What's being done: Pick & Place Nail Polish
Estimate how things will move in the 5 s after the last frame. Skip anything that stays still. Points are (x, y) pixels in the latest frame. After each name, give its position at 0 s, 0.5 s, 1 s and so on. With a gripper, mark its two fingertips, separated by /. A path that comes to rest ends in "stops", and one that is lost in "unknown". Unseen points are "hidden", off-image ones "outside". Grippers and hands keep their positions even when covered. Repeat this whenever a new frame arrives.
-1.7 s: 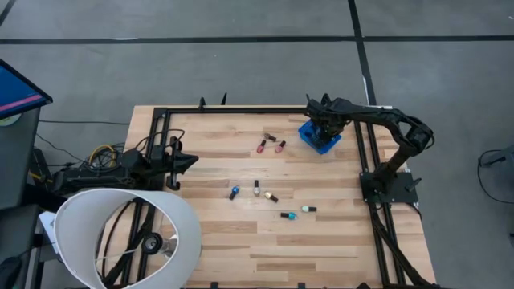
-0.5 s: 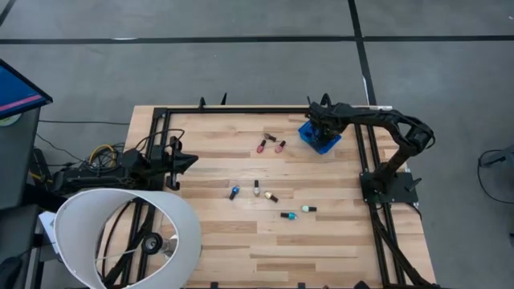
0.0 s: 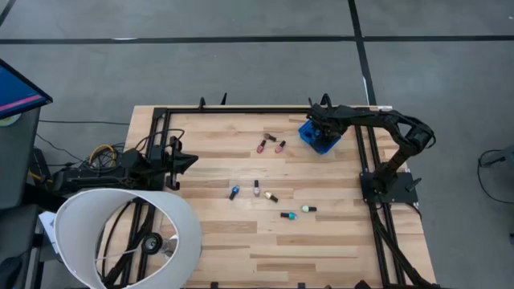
right gripper: (320, 140)/(325, 134) (319, 130)/(324, 124) (317, 150)/(318, 142) (310, 185)/(309, 177) (308, 205)/(307, 197) (309, 211)/(308, 202) (310, 211)/(310, 206) (309, 203)/(309, 199) (317, 158)/(318, 154) (319, 141)/(321, 137) (317, 140)/(320, 136)

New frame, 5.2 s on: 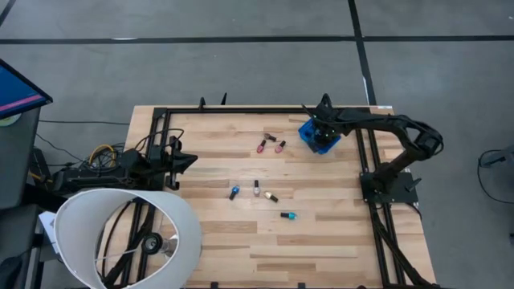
left gripper: (198, 157)/(198, 158) (198, 157)/(198, 158) (198, 157)/(198, 158) (199, 157)/(199, 158) (202, 157)/(202, 159) (205, 159)/(205, 161) (206, 160)/(206, 161) (199, 156)/(199, 158) (192, 155)/(192, 157) (202, 169)/(202, 170) (202, 170)/(202, 172)
right gripper: (316, 141)/(320, 137) (315, 139)/(320, 132) (312, 139)/(316, 132) (303, 167)/(304, 159) (291, 210)/(290, 201) (290, 219)/(289, 210) (289, 219)/(289, 212) (290, 214)/(290, 209) (293, 204)/(293, 199) (296, 178)/(296, 173) (314, 131)/(317, 127)

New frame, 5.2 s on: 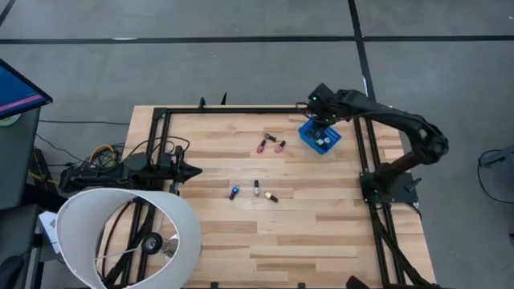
right gripper: (316, 124)/(320, 120) (314, 127)/(317, 123) (312, 131)/(316, 127) (312, 133)/(317, 127) (310, 129)/(315, 122) (292, 141)/(294, 132) (286, 145)/(284, 137) (283, 147)/(278, 140) (282, 149)/(275, 142) (281, 150)/(275, 142) (276, 147)/(280, 148)

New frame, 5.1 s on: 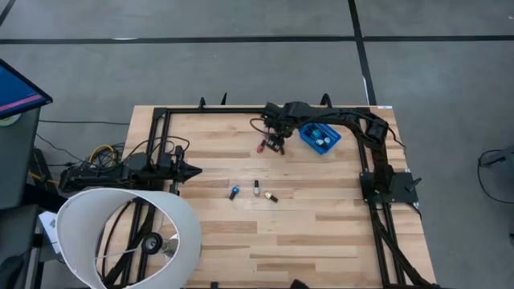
pink nail polish bottle: (280, 147) (280, 147) (280, 147) (279, 148) hidden hidden hidden (320, 140) hidden hidden hidden
right gripper: (275, 146)/(282, 149) (275, 146)/(283, 151) (276, 147)/(283, 148) (278, 147)/(283, 145) (279, 144)/(283, 142) (295, 137)/(299, 135) (322, 135)/(326, 132) (320, 139)/(324, 136) (319, 140)/(324, 136) (304, 138)/(309, 132) (289, 135)/(293, 128)

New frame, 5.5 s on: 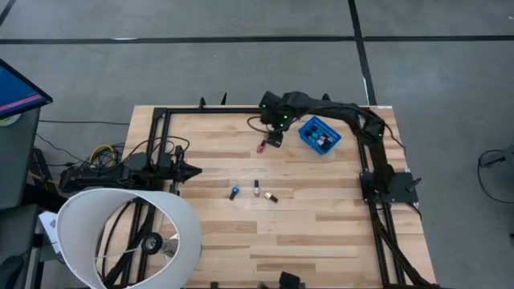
mauve nail polish bottle: (270, 137) (270, 137) (270, 137) (272, 132) (275, 125) (283, 115) (312, 125) (319, 136) hidden hidden hidden
right gripper: (275, 132)/(278, 124) (273, 136)/(276, 128) (271, 140)/(274, 132) (274, 136)/(276, 129) (277, 129)/(279, 123) (285, 118)/(288, 114) (315, 128)/(318, 124) (320, 140)/(323, 136) (319, 139)/(323, 134) stops

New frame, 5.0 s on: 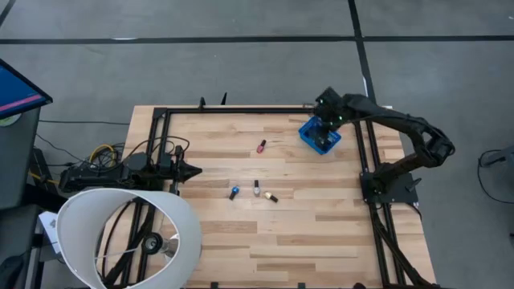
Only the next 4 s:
right gripper: (319, 138)/(324, 131) (296, 122)/(304, 117) (263, 132)/(271, 128) (259, 139)/(268, 136) (257, 142)/(267, 141) (258, 143)/(268, 144) (257, 144)/(267, 146) stops

